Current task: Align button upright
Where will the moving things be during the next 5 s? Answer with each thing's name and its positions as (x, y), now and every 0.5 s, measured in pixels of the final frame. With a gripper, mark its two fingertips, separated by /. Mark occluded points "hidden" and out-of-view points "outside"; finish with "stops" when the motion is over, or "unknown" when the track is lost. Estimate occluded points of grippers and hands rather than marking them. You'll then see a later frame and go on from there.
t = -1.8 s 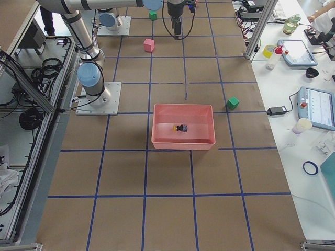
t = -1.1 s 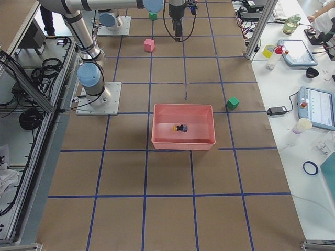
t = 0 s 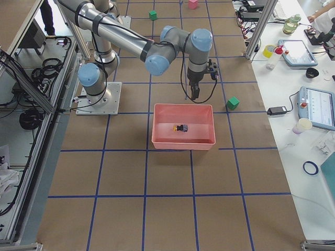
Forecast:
robot's right gripper: (191, 86)/(193, 100) (190, 107)/(192, 120) (187, 111)/(188, 124) (186, 112)/(187, 125) (187, 113)/(187, 126) (187, 116)/(187, 129) (187, 117)/(187, 130) (186, 118)/(187, 129) (184, 122)/(184, 125) stops

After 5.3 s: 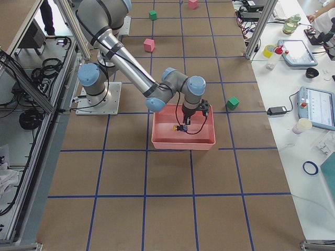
robot's right gripper: (185, 123)/(185, 123) (184, 122)/(185, 123) (189, 121)/(189, 126) (189, 120)/(189, 128) (189, 117)/(190, 130) (188, 117)/(189, 130) (187, 118)/(188, 131) (185, 118)/(185, 131) (183, 118)/(183, 131) (182, 122)/(182, 129) (182, 123)/(182, 129)

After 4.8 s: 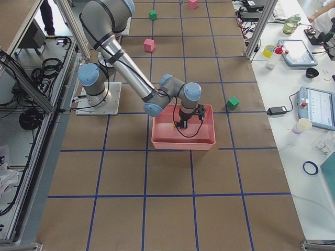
yellow-capped black push button: (180, 125) (181, 125) (186, 113) (188, 95) (187, 74) (186, 53) (185, 50) (185, 52) (184, 53) stops
robot's right gripper: (182, 123)/(182, 129) (183, 123)/(183, 129) (188, 115)/(188, 121) (193, 84)/(194, 89) (190, 54)/(190, 58) (187, 45)/(187, 50) (187, 49)/(187, 53) (185, 51)/(185, 55) (185, 48)/(185, 55) (187, 39)/(188, 48) (184, 34)/(186, 44)

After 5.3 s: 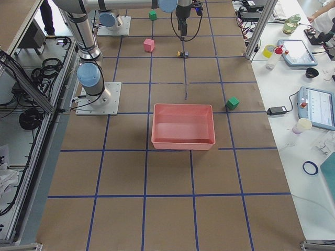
robot's left gripper: outside (181, 5)/(181, 11) (183, 25)/(184, 30) (183, 39)/(183, 44) (180, 47)/(180, 52) (179, 49)/(180, 54) (180, 51)/(180, 56) (181, 52)/(181, 57) (180, 56)/(181, 57) (180, 54)/(181, 56) (177, 56)/(180, 57)

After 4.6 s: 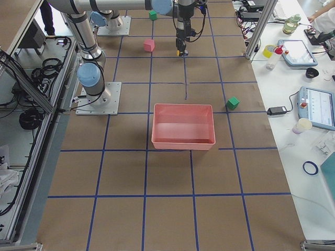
yellow-capped black push button: (182, 53) (180, 53) (181, 49) (182, 47) (181, 49) (181, 52) (182, 53) stops
robot's left gripper: (179, 55)/(181, 56) (177, 55)/(180, 56) (179, 51)/(183, 51) (180, 49)/(184, 49) (178, 52)/(182, 52) (178, 52)/(182, 53) (177, 52)/(184, 53) (177, 49)/(188, 50) (185, 38)/(197, 39) (190, 21)/(198, 23) outside/(190, 2)

